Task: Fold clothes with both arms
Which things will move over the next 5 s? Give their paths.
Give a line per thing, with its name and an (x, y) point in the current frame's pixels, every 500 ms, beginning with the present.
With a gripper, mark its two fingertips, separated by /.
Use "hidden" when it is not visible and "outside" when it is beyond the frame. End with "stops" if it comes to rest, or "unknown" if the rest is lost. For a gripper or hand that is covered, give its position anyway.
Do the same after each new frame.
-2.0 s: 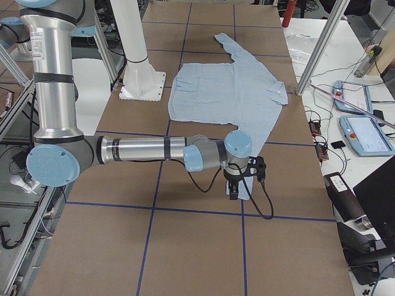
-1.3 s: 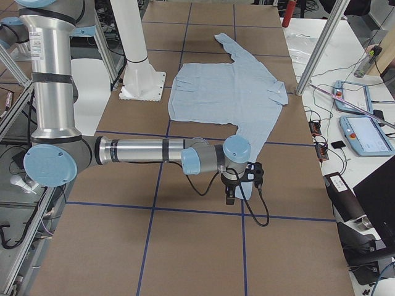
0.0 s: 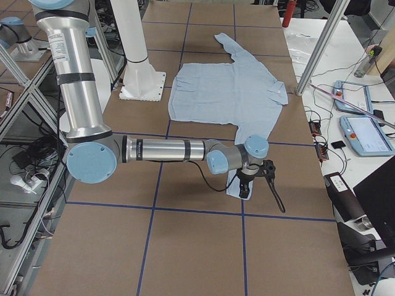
light blue shirt: (232, 99) (232, 99) (232, 99) (232, 99) (232, 99) (232, 99) (232, 99) (231, 97) (230, 95) (229, 93) (228, 91)
robot's right gripper: (241, 178)/(242, 196) (246, 183)/(249, 200) (242, 188)/(247, 202) (243, 192)/(247, 204) (246, 194)/(249, 203) (248, 198)/(248, 198) (249, 173)/(249, 173) (243, 133)/(243, 133) (243, 99)/(243, 99) (247, 70)/(247, 70) (245, 61)/(245, 61)

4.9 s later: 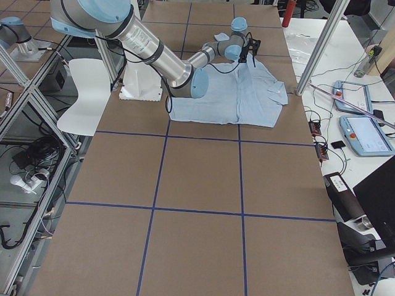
robot's left gripper: outside/(228, 2) outside/(228, 4) (229, 9)/(228, 13) (227, 20)/(227, 25) (226, 27)/(226, 31) (224, 30)/(225, 33) (223, 32)/(223, 36) (222, 33)/(222, 36) (222, 34)/(222, 36) (224, 35)/(224, 35) (234, 42)/(234, 42)
robot's right gripper: (245, 62)/(245, 62) (245, 61)/(245, 61) (247, 56)/(244, 63) (250, 59)/(245, 71) (253, 73)/(247, 86) (254, 81)/(248, 94) (253, 84)/(247, 97) (253, 84)/(247, 97) (253, 84)/(247, 96) (253, 84)/(247, 97) (254, 99)/(249, 112)

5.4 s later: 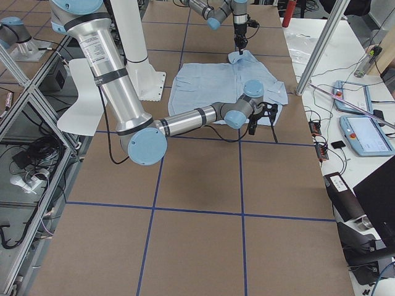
robot's left gripper: (241, 55)/(241, 55) (250, 70)/(250, 70) (246, 81)/(247, 81) (246, 86)/(246, 86) (245, 89)/(246, 89) (238, 81)/(244, 81) (226, 65)/(229, 65) (228, 58)/(231, 58) (230, 56)/(232, 56) stops
robot's right gripper: (256, 119)/(253, 133) (256, 125)/(253, 140) (256, 127)/(252, 142) (256, 129)/(252, 144) (256, 129)/(252, 144) (249, 121)/(245, 135) (215, 105)/(208, 117) (189, 107)/(180, 116) (181, 112)/(171, 120) (178, 114)/(170, 122) (176, 118)/(173, 120)

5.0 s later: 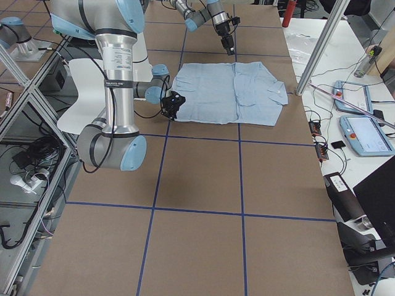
light blue shirt: (226, 94) (226, 94) (226, 94) (226, 94) (226, 94) (226, 94) (226, 94) (227, 93) (227, 92) (231, 92) (236, 92)
robot's left gripper: (231, 56)/(233, 55) (225, 56)/(227, 56) (198, 56)/(200, 58) (183, 62)/(185, 66) (182, 64)/(184, 67) (182, 64)/(184, 67) (184, 64)/(185, 66) (184, 65)/(185, 66) (185, 62)/(185, 62) (191, 53)/(191, 53) (219, 44)/(219, 44)
robot's right gripper: (176, 118)/(173, 120) (175, 117)/(175, 117) (174, 113)/(174, 113) (175, 112)/(175, 112) (175, 113)/(175, 113) (175, 113)/(175, 113) (175, 112)/(175, 112) (175, 112)/(175, 112) (175, 110)/(175, 110) (183, 99)/(183, 99) (207, 91)/(207, 91)

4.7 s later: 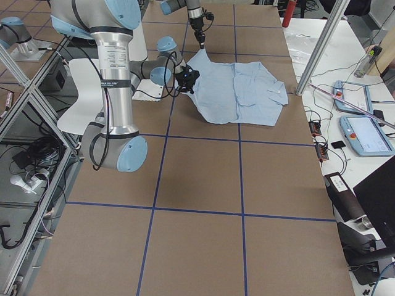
light blue shirt: (233, 92) (240, 92) (246, 92) (252, 92) stops
robot's left gripper: (204, 49)/(204, 49) (229, 38)/(229, 38) (243, 41)/(243, 41) (255, 50)/(255, 50) (261, 56)/(261, 56) (261, 58)/(261, 58) (261, 60)/(261, 60) (259, 60)/(261, 61) (258, 57)/(261, 59) stops
robot's right gripper: (193, 93)/(193, 93) (219, 91)/(219, 91) (243, 98)/(243, 98) (260, 104)/(260, 104) (266, 111)/(266, 111) (269, 112)/(269, 112) (269, 114)/(269, 114) (270, 111)/(270, 112) (267, 104)/(260, 111) (243, 110)/(235, 117) (231, 117)/(224, 124)

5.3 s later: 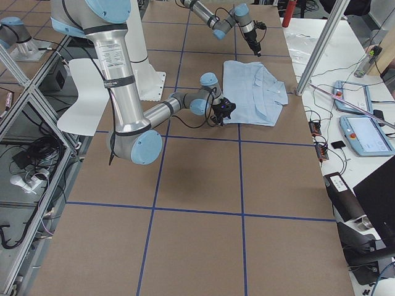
light blue shirt: (252, 94) (252, 94) (248, 96) (236, 101) (216, 107) (200, 110) (196, 110) stops
robot's left gripper: (257, 55)/(260, 57) (256, 55)/(259, 56) (256, 55)/(259, 56) (256, 54)/(259, 56) (250, 52)/(253, 53) (234, 54)/(237, 54) (216, 63)/(220, 64) (208, 71)/(212, 73) (207, 73)/(210, 75) (207, 75)/(210, 77) (212, 74)/(212, 74)
robot's right gripper: (229, 119)/(222, 125) (228, 121)/(223, 125) (224, 121)/(223, 121) (199, 118)/(199, 118) (163, 111)/(163, 111) (142, 104)/(140, 106) (165, 97)/(153, 104) (200, 92)/(187, 101) (205, 93)/(193, 102) (207, 92)/(194, 101) (207, 89)/(195, 98)

